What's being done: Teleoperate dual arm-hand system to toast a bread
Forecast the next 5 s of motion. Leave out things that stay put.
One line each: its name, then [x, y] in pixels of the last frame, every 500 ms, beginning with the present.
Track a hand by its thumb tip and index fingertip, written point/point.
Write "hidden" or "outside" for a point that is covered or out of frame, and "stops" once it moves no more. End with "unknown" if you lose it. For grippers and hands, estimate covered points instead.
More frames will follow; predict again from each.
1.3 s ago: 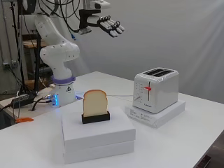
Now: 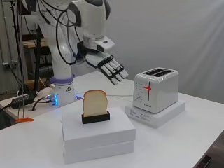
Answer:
slice of bread: [95, 105] [95, 105] [98, 101] [127, 74] [152, 60] [162, 63] [164, 65] [163, 66] [162, 69] [163, 74] [164, 75]
five-fingered robot hand: [113, 73]/[127, 77] [93, 94]/[105, 99] [89, 98]/[97, 101] [122, 72]/[129, 70] [147, 58]/[156, 55] [157, 62]/[166, 59] [158, 63]/[168, 60] [158, 63]/[168, 62] [158, 62]/[172, 59] [152, 60]/[167, 59] [149, 75]/[160, 81]

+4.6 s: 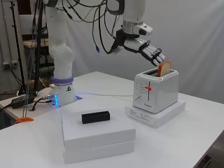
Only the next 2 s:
slice of bread: [164, 75] [164, 75] [164, 75] [162, 82] [162, 82]
red toaster lever: [148, 89] hidden [148, 89] [146, 100] [146, 98]
five-fingered robot hand: [151, 59]/[165, 59] [148, 79]/[159, 87] [147, 88]/[155, 106] [146, 99]/[150, 121] [152, 68]/[162, 71]

